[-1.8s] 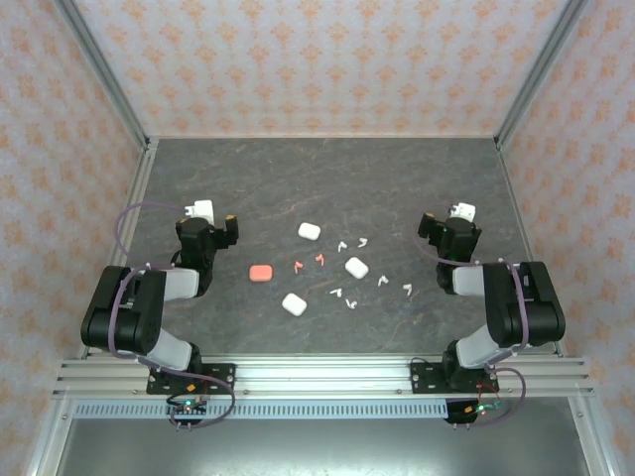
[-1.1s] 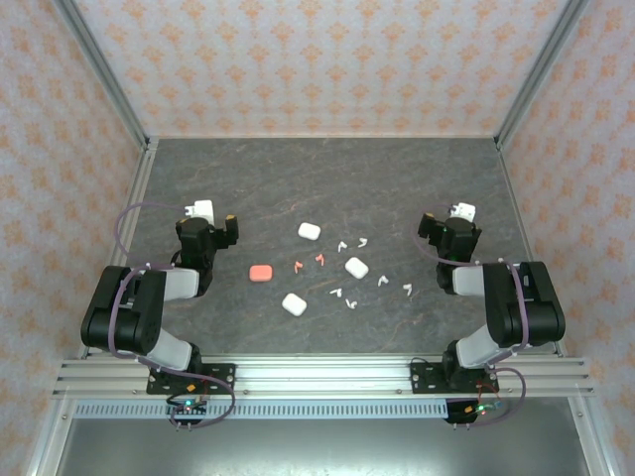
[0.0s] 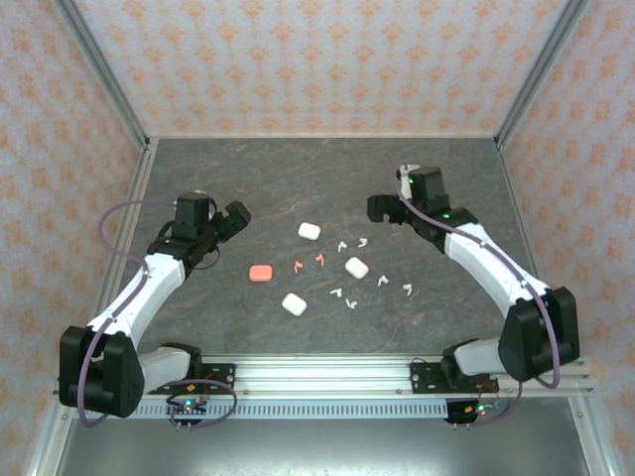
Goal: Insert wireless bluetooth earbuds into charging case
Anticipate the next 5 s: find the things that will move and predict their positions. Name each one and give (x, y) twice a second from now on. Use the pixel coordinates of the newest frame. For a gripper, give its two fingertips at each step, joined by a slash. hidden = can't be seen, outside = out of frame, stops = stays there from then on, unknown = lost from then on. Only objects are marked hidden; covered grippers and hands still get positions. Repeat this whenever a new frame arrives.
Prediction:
white charging case: (309, 231) (309, 231) hidden hidden hidden hidden (319, 208) stops
robot's left gripper: (217, 231)/(244, 211) (217, 243)/(242, 221) (211, 244)/(237, 222) (210, 245)/(236, 223) (209, 246)/(237, 226) (241, 226)/(265, 213) (281, 217)/(296, 211) (301, 213)/(313, 210) (309, 217)/(316, 216) stops
robot's right gripper: (372, 208)/(405, 198) (314, 237)/(335, 214) (303, 245)/(316, 223) (304, 246)/(315, 228) (306, 244)/(312, 233) (322, 226)/(328, 214) (320, 219)/(326, 205) (316, 224)/(321, 210) (314, 225)/(319, 211) (313, 226)/(318, 212) (318, 231)/(331, 200)

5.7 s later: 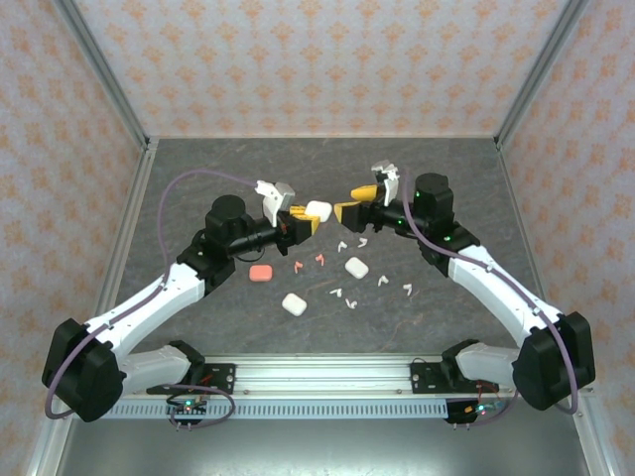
white charging case: (319, 211) (318, 211) (318, 211) (317, 213) (312, 219) (310, 222) (310, 224) (311, 224) (312, 224) (312, 225) (315, 221)
white earbud: (342, 246) (342, 246) (342, 246) (342, 246) (342, 246) (342, 246) (342, 246) (342, 246) (342, 246) (343, 251) (349, 216)
robot's left gripper: (317, 214)/(320, 218) (317, 214)/(320, 218) (316, 214)/(319, 218) (317, 218)/(320, 222) (311, 226)/(314, 230) (305, 228)/(307, 233) (307, 231)/(310, 235) (308, 230)/(311, 235) (309, 230)/(312, 234) (309, 231)/(312, 236) (313, 227)/(315, 231)
robot's right gripper: (336, 212)/(351, 192) (326, 220)/(338, 201) (326, 217)/(337, 198) (330, 206)/(343, 188) (351, 201)/(366, 193) (340, 236)/(352, 230) (335, 242)/(344, 238) (336, 245)/(342, 242) (335, 246)/(342, 242) (340, 248)/(343, 246) (348, 214)/(352, 212)

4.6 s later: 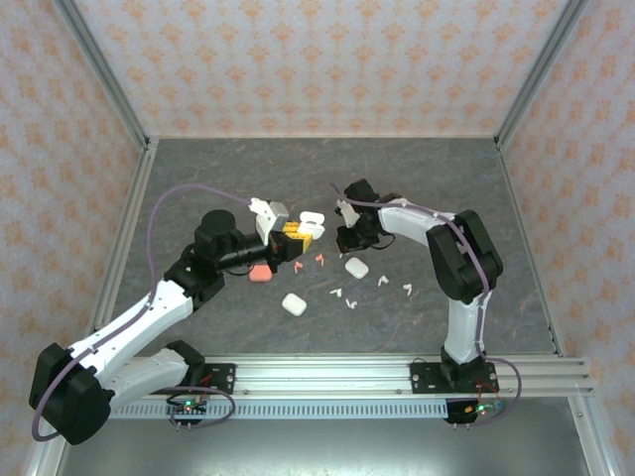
white charging case: (312, 225) (316, 220) (323, 217) (327, 215) (327, 215) (327, 214) (321, 215) (316, 218) stops
white earbud: (343, 252) (350, 207) (337, 207) (326, 209) (320, 213) (319, 215) (314, 216) (310, 218) stops
robot's left gripper: (309, 231)/(312, 236) (315, 226)/(317, 230) (325, 223)/(328, 226) (326, 221)/(329, 225) (326, 221)/(329, 225) (326, 220)/(329, 224) (320, 219)/(322, 223) (314, 225)/(316, 229) stops
robot's right gripper: (341, 249)/(344, 248) (351, 203)/(355, 201) (347, 191)/(350, 187) (328, 202)/(331, 199) (324, 207)/(327, 204) (318, 214)/(324, 206) (343, 185)/(357, 176) (357, 221)/(371, 217) (359, 241)/(371, 238) (357, 240)/(367, 238) (359, 239)/(365, 238)

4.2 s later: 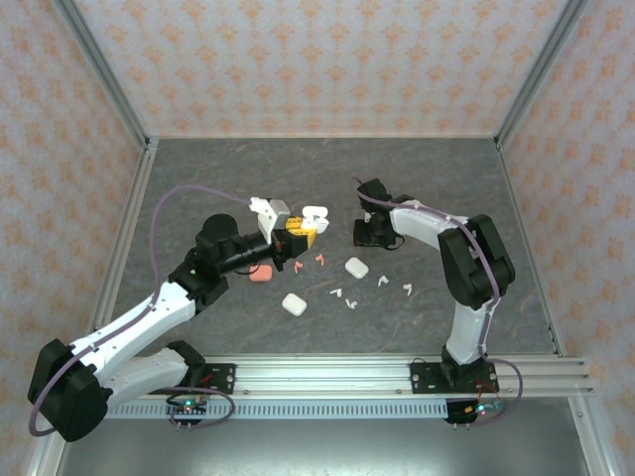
white charging case: (316, 220) (315, 221) (315, 222) (316, 223) (320, 221) (325, 218) (328, 216) (330, 217) stops
white earbud: (310, 220) (309, 222) (309, 223) (309, 224) (314, 221) (319, 219) (321, 216) (323, 217) stops
robot's left gripper: (313, 226)/(316, 230) (313, 227)/(316, 231) (313, 228)/(316, 232) (313, 227)/(316, 232) (322, 225)/(325, 229) (327, 225)/(329, 228) (328, 222)/(330, 226) (330, 223)/(332, 226) stops
robot's right gripper: (359, 242)/(370, 240) (358, 239)/(366, 238) (359, 239)/(364, 238) (368, 218)/(372, 216) (358, 203)/(362, 198) (344, 203)/(348, 198) (339, 205)/(342, 200) (335, 209)/(338, 204) (340, 210)/(342, 205) (338, 214)/(341, 209) (336, 219)/(340, 211)

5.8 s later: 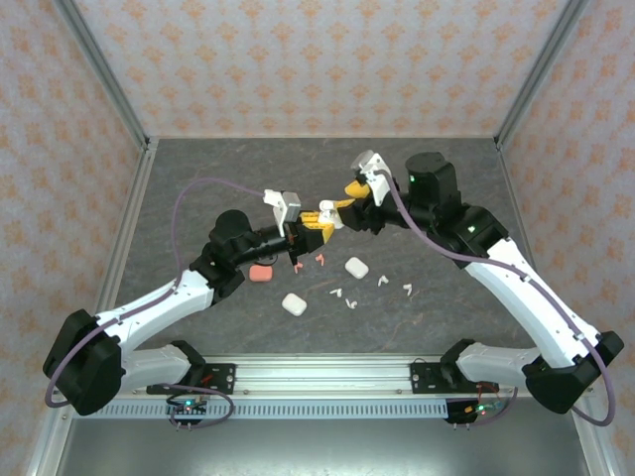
white charging case: (331, 215) (331, 214) (331, 216) (332, 219) (322, 217) (305, 213) (288, 208) (281, 208) stops
robot's left gripper: (332, 220)/(334, 224) (331, 218)/(333, 222) (333, 220)/(335, 224) (333, 221)/(335, 226) (330, 221)/(333, 225) (307, 210)/(311, 210) (285, 206)/(289, 205) (277, 210)/(286, 208) (266, 202)/(278, 201) (243, 200)/(260, 197) (231, 202)/(251, 199)
robot's right gripper: (336, 207)/(345, 190) (335, 193)/(351, 175) (320, 213)/(329, 198) (326, 218)/(333, 201) (345, 198)/(368, 182) (374, 209)/(408, 206) (374, 211)/(407, 209) (372, 221)/(406, 218) (358, 259)/(387, 248) (351, 276)/(372, 260) (350, 277)/(365, 264)

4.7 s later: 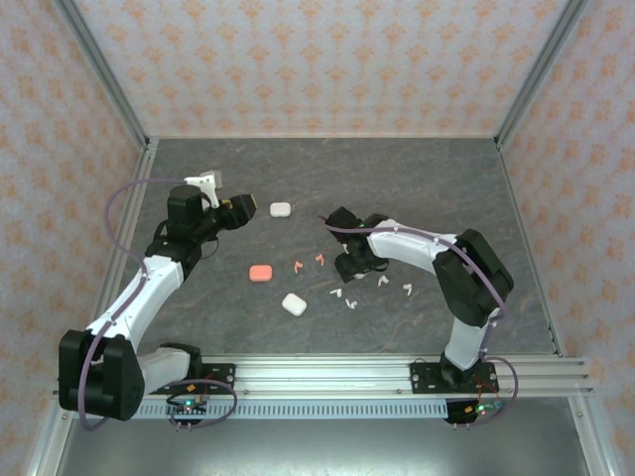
white charging case: (356, 268) (356, 268) hidden hidden (343, 219) (343, 220) (342, 219) (338, 211) (335, 202) stops
robot's left gripper: (233, 200)/(253, 197) (233, 202)/(252, 199) (270, 202)/(283, 203) (310, 210)/(322, 213) (330, 215)/(340, 217) (336, 221)/(341, 222) (335, 221)/(338, 222) (327, 202)/(330, 205) stops
robot's right gripper: (349, 276)/(368, 261) (350, 277)/(363, 266) (348, 257)/(358, 248) (339, 228)/(348, 216) (335, 229)/(343, 216) (336, 230)/(344, 217) (341, 237)/(363, 205) (348, 225)/(370, 199) (342, 208)/(358, 189) (341, 199)/(355, 181) (342, 195)/(357, 177)

